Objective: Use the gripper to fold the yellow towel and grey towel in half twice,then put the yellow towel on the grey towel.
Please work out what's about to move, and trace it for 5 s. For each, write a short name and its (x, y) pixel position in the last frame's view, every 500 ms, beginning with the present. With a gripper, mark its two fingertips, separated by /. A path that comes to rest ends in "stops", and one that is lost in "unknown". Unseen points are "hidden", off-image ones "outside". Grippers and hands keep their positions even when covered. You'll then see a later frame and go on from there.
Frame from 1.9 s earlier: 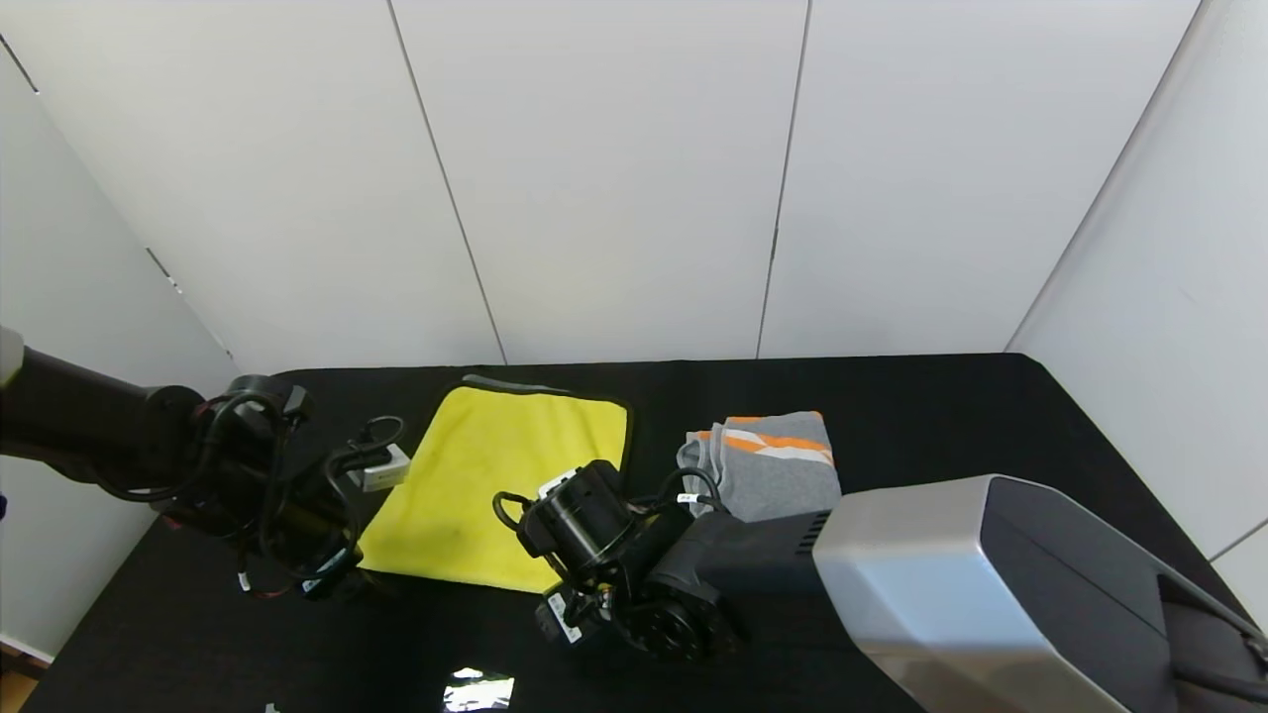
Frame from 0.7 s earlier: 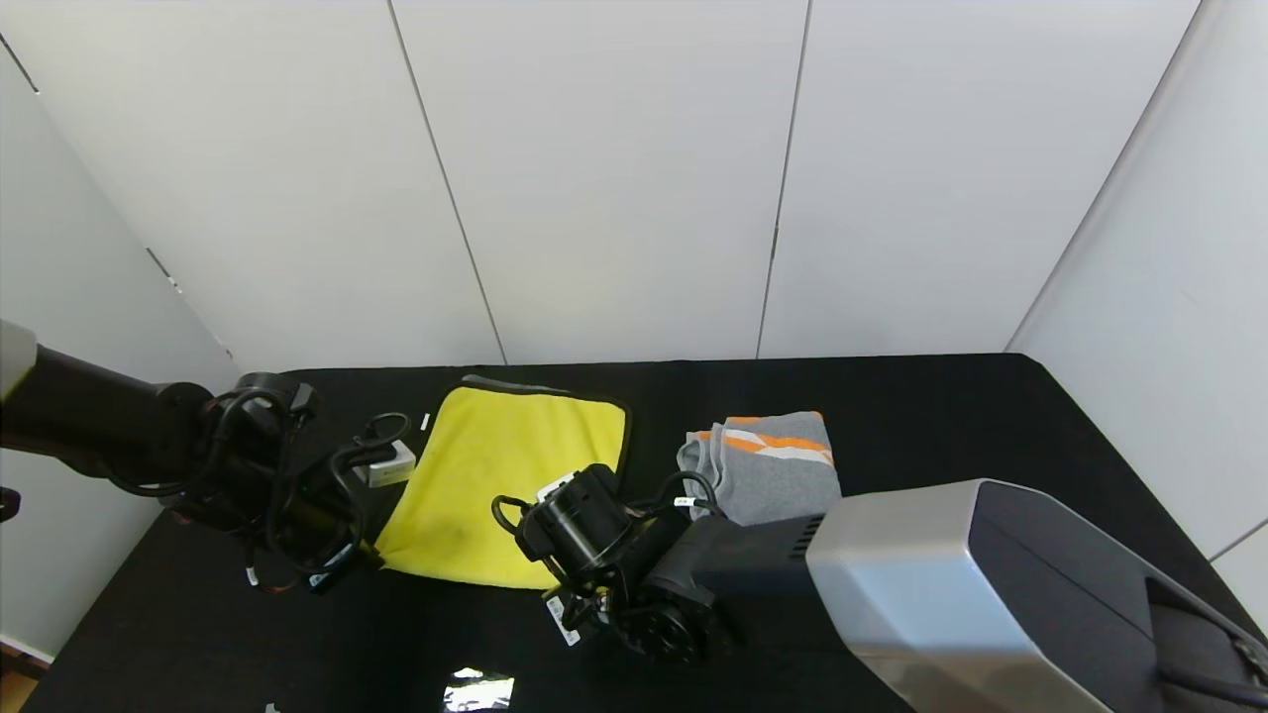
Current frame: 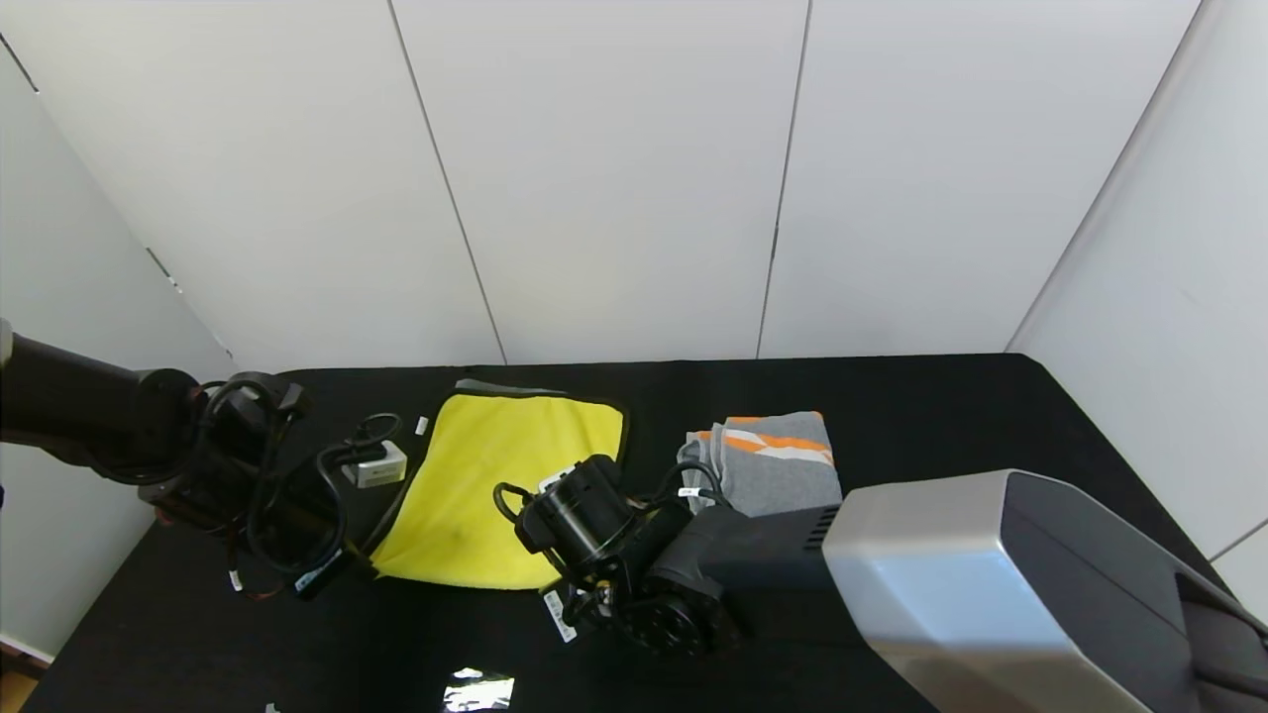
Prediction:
yellow towel: (505, 493) (501, 511) (493, 537) (485, 557) (482, 530) (488, 511) (495, 503) (500, 501) stops
robot's left gripper: (366, 574)/(368, 577) (343, 583)/(345, 586) (304, 610)/(305, 613) (285, 609)/(286, 613) (315, 557)/(317, 560) (358, 487)/(360, 490) (392, 450)/(394, 453) (408, 438)/(410, 440) (415, 440)/(427, 453) (405, 421)/(433, 451) (392, 409)/(427, 447)
robot's right gripper: (588, 580)/(594, 576) (582, 596)/(588, 592) (581, 637)/(587, 633) (579, 646)/(586, 641) (603, 583)/(610, 580) (611, 542)/(618, 540) (610, 522)/(617, 520) (617, 510)/(623, 508) (599, 511)/(633, 503) (580, 518)/(644, 501) (571, 518)/(648, 498)

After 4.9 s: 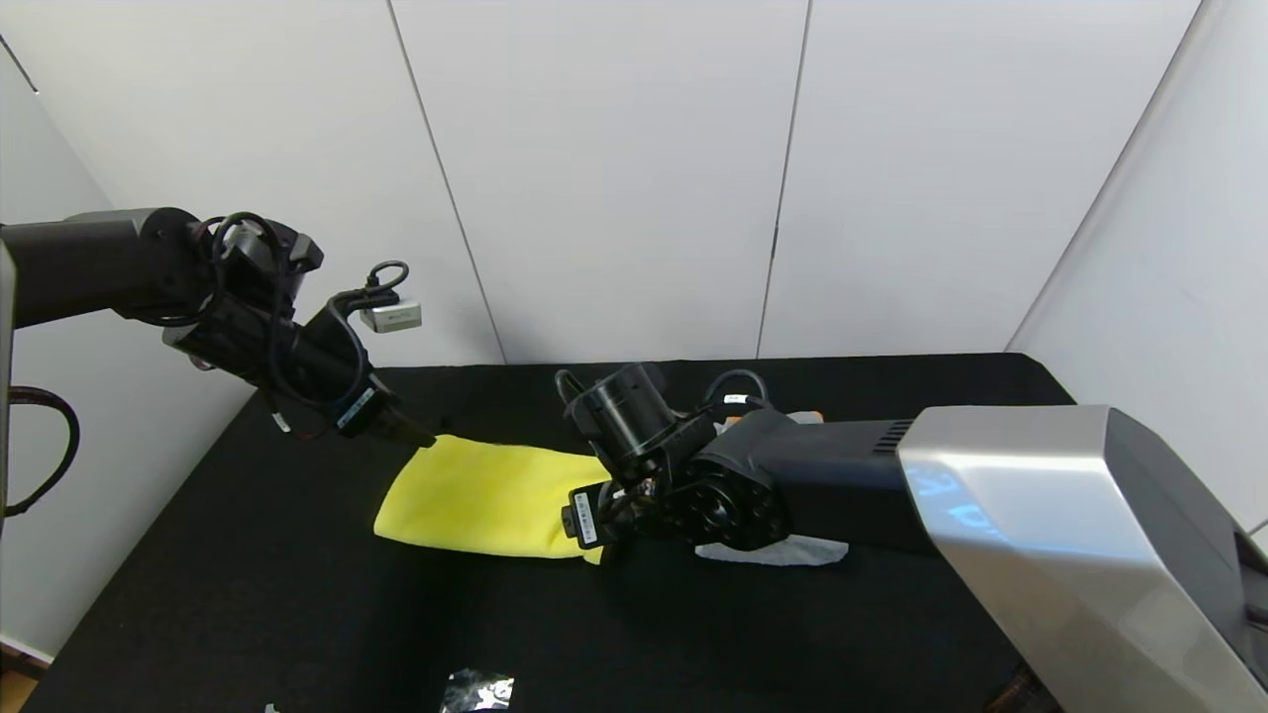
yellow towel: (507, 499) (507, 499) (507, 499) (507, 499) (507, 499) (509, 499) (509, 500) (518, 509) (532, 523) (546, 536) (538, 546)
robot's left gripper: (393, 406)/(427, 444) (377, 421)/(416, 457) (363, 411)/(410, 440) (364, 418)/(410, 444) (361, 429)/(407, 455) (355, 430)/(401, 455) stops
robot's right gripper: (571, 519)/(647, 499) (570, 529)/(654, 511) (562, 535)/(651, 530) (570, 519)/(655, 524) (558, 522)/(642, 527) (565, 535)/(626, 537) (589, 540)/(595, 540) (593, 533)/(599, 532) (634, 557)/(640, 553) (661, 551)/(668, 546) (595, 538)/(602, 533)

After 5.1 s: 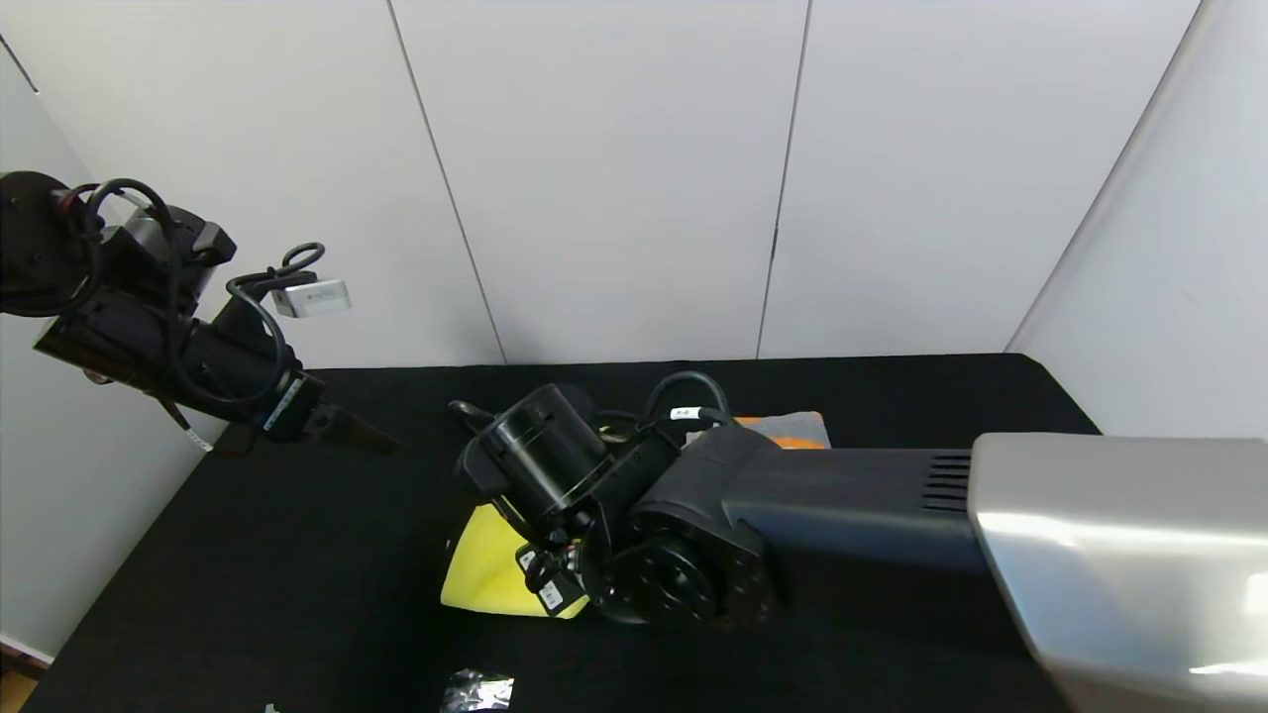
robot's right gripper: (579, 534)/(586, 529) (522, 522)/(529, 518) (492, 552)/(499, 548) (468, 584)/(509, 559) (430, 581)/(509, 538) (425, 576)/(525, 532) (438, 593)/(554, 569) (470, 627)/(583, 625) (493, 606)/(595, 625) (503, 596)/(597, 621) (513, 560)/(600, 589)

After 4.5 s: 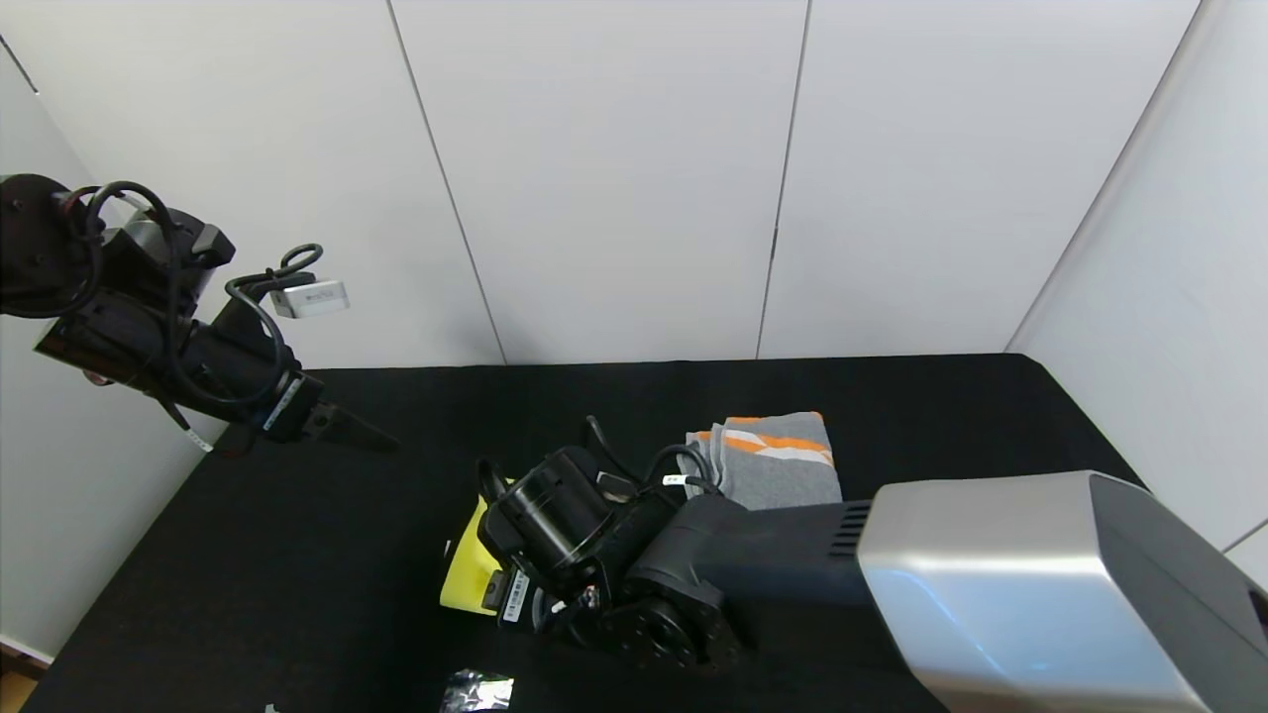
robot's right gripper: (501, 597)/(596, 622) (512, 562)/(600, 591) (514, 541)/(600, 559) (501, 549)/(592, 540) (505, 552)/(593, 519) (469, 528)/(555, 488) (422, 562)/(511, 510) (400, 611)/(494, 553) (400, 589)/(497, 537) (431, 571)/(536, 533) (495, 554)/(593, 529)

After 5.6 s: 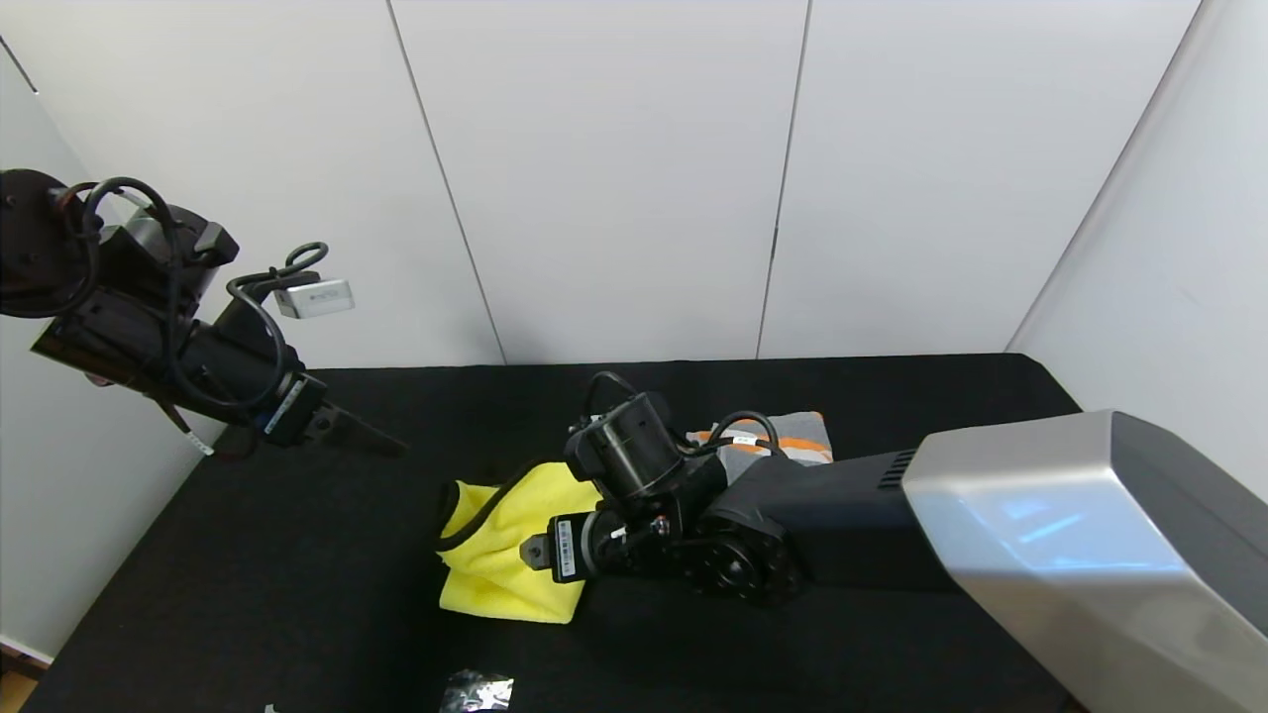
yellow towel: (521, 545) (521, 545) (521, 545) (515, 545) (515, 543) (525, 527) (555, 485) (614, 450) (686, 437) (719, 447) (721, 472)
robot's right gripper: (529, 551)/(618, 538) (530, 545)/(615, 542) (515, 547)/(598, 547) (512, 548)/(575, 548) (541, 550)/(547, 550) (540, 540)/(546, 540) (571, 487)/(577, 486) (630, 446)/(635, 446) (709, 431)/(714, 431) (747, 441)/(753, 442) (753, 471)/(758, 472)

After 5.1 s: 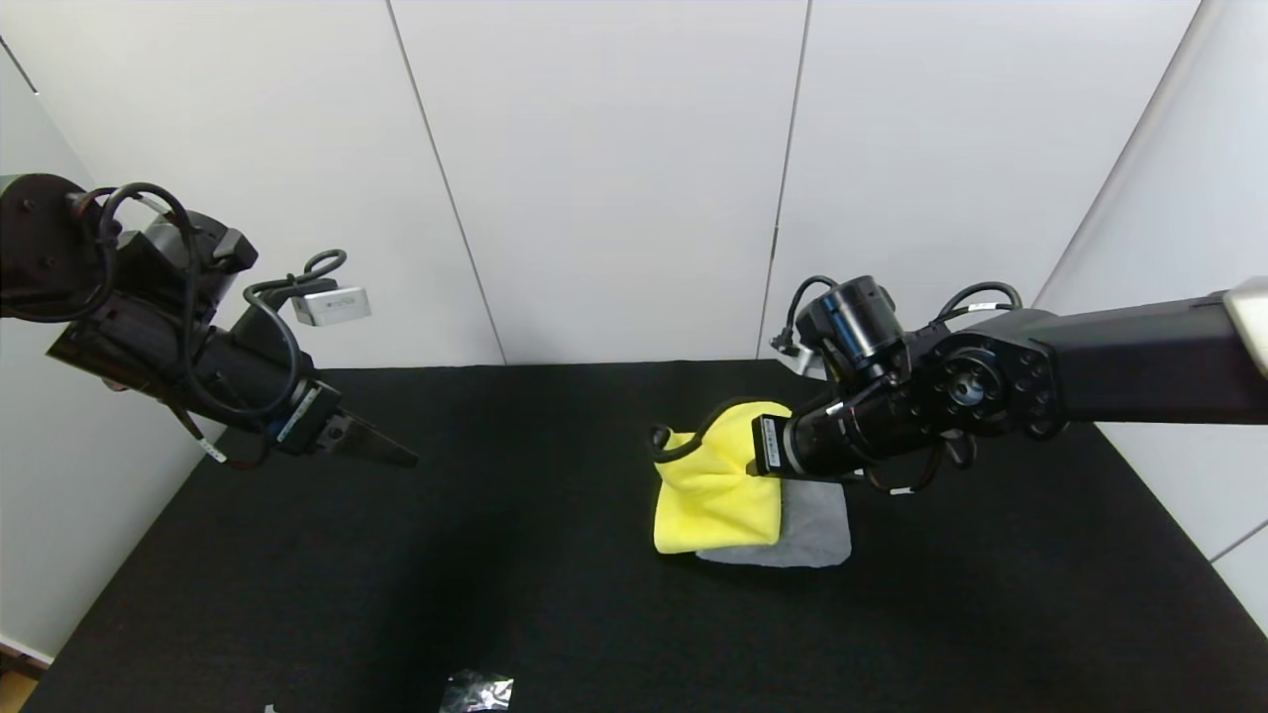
robot's left gripper: (364, 437)/(408, 465) (363, 437)/(407, 464) (363, 436)/(407, 464) (369, 437)/(413, 464) (374, 428)/(427, 447) (377, 421)/(441, 427) (358, 410)/(441, 413) (307, 439)/(411, 470) (166, 527)/(277, 595) outside outside
robot's right gripper: (753, 474)/(758, 474) (745, 484)/(770, 486) (735, 480)/(791, 481) (753, 464)/(827, 457) (782, 444)/(864, 429) (797, 446)/(883, 429) (842, 420)/(939, 405) (947, 443)/(1058, 424) (1122, 513)/(1241, 488) outside outside

